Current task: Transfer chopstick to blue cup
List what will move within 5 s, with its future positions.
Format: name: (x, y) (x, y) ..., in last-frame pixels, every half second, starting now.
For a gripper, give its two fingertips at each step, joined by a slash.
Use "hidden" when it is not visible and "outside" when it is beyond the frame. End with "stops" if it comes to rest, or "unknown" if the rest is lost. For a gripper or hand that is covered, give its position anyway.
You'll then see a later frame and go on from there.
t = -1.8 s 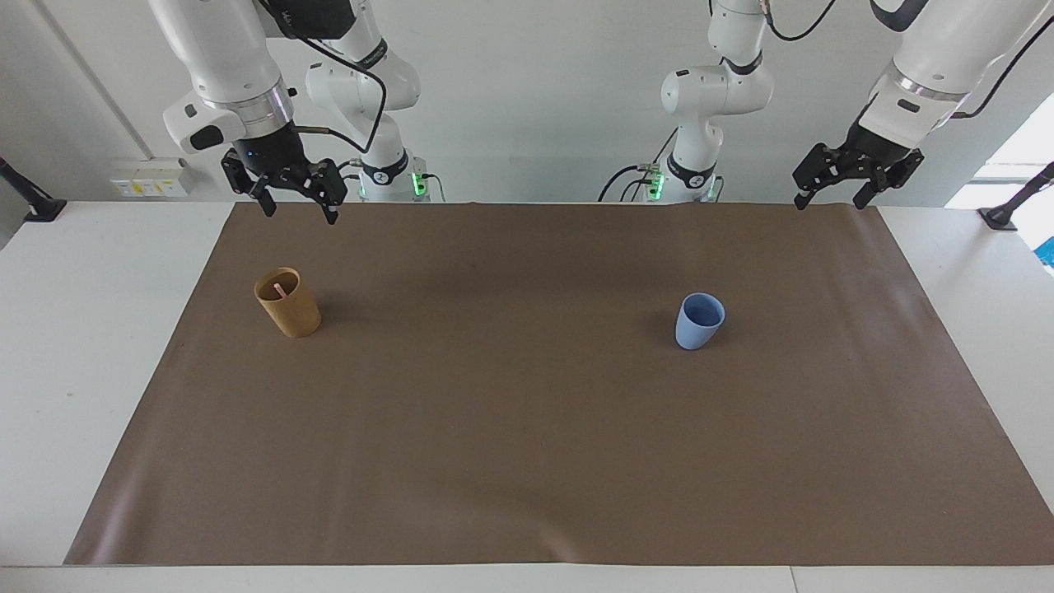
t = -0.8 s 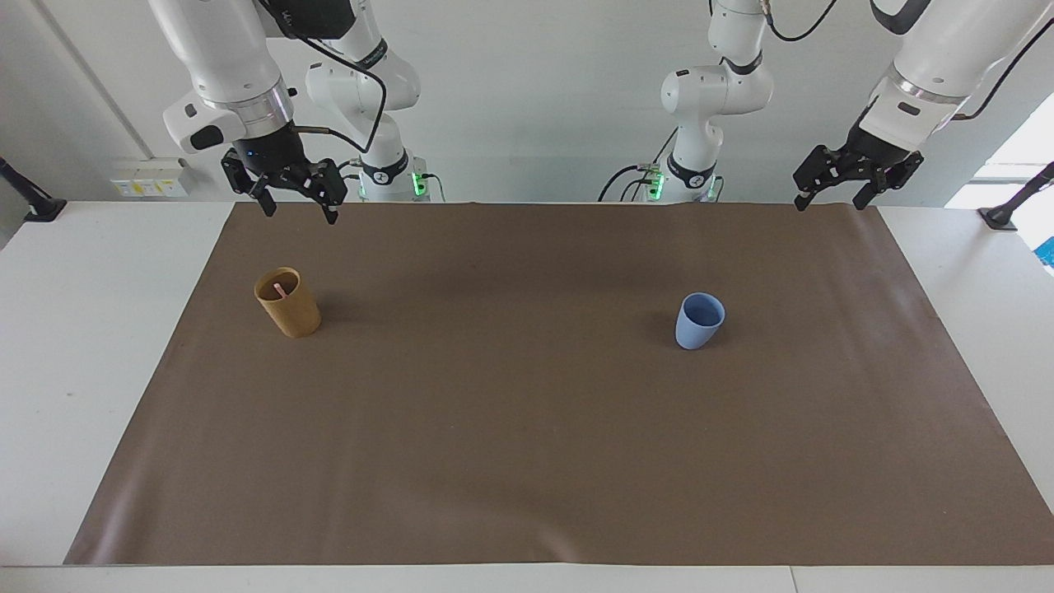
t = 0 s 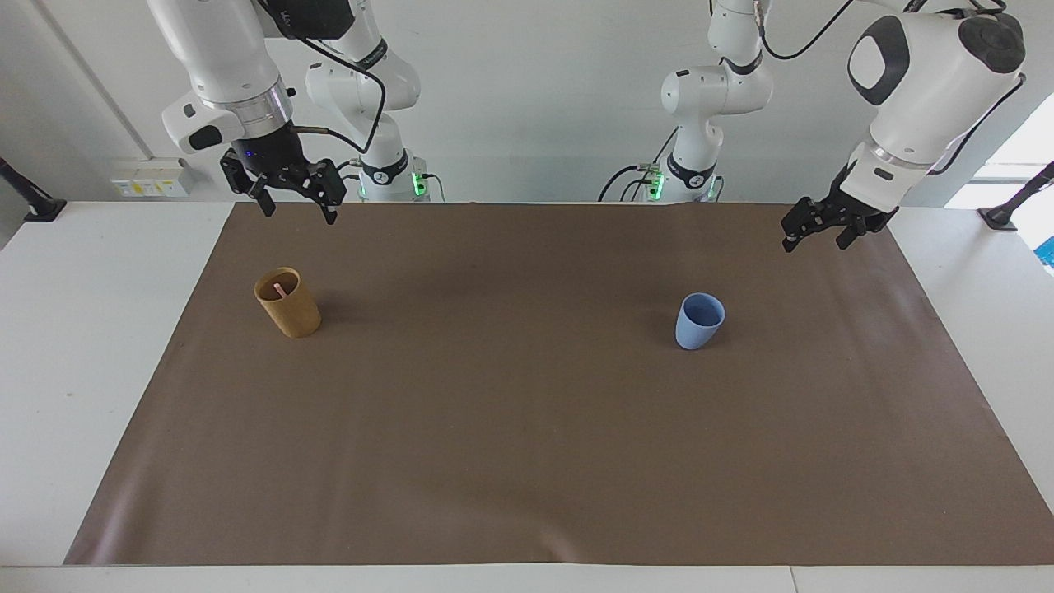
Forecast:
blue cup: (700, 321) (700, 321) (700, 321) (700, 321) (703, 321) (704, 323) (695, 322) (662, 315) (579, 316) (507, 316) (505, 314)
robot's left gripper: (790, 251)/(840, 248) (756, 291)/(802, 287) (709, 316)/(752, 312) (707, 319)/(747, 314) (720, 320)/(730, 319) (723, 320)/(725, 319) (704, 313)/(707, 313) (603, 312)/(605, 311) (548, 319)/(551, 319) (522, 310)/(524, 310) (519, 307)/(521, 307)
robot's right gripper: (273, 212)/(330, 220) (273, 212)/(330, 220) (251, 212)/(307, 222) (252, 212)/(308, 222) (251, 212)/(307, 222) (249, 216)/(307, 223) stops

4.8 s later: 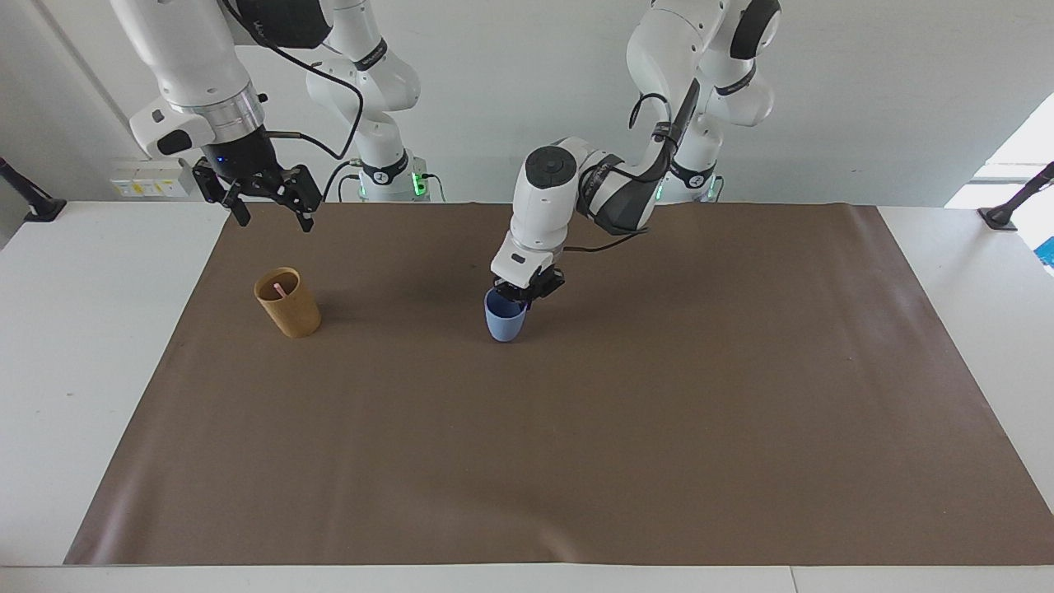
pink chopstick: (292, 306) (292, 306) (292, 306) (292, 306) (292, 306) (292, 306) (293, 306) (295, 306) (291, 290) (299, 250) (374, 243)
robot's left gripper: (522, 309)/(524, 309) (519, 308)/(524, 307) (512, 303)/(551, 297) (561, 285)/(608, 275) (650, 299)/(696, 288) (727, 300)/(775, 295) (787, 273)/(839, 276) (815, 231)/(871, 234) (831, 197)/(889, 200) (835, 188)/(893, 191) (828, 186)/(886, 189)
robot's right gripper: (248, 222)/(307, 228) (248, 222)/(307, 228) (248, 222)/(307, 228) (250, 224)/(308, 229) (248, 258)/(306, 259) (263, 286)/(314, 283) (268, 293)/(287, 289) (269, 289)/(274, 288) (250, 248)/(256, 247) (274, 225)/(280, 224) (358, 214)/(364, 213)

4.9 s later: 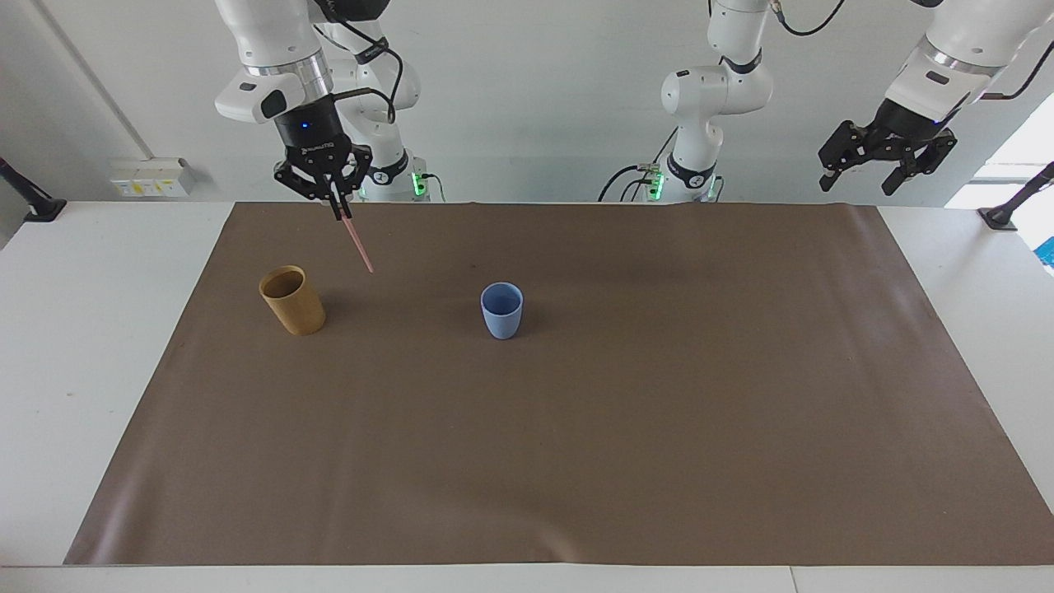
pink chopstick: (357, 242) (433, 246) (461, 253) (499, 274) (508, 295) (512, 309) stops
robot's right gripper: (341, 217)/(346, 216) (424, 214)/(429, 213) (484, 231)/(488, 229) (489, 240)/(493, 238) (485, 242)/(496, 236) (477, 243)/(496, 234) (389, 255)/(445, 237) (305, 261)/(366, 249) (284, 241)/(342, 243) (289, 221)/(346, 225) (291, 223)/(348, 223)

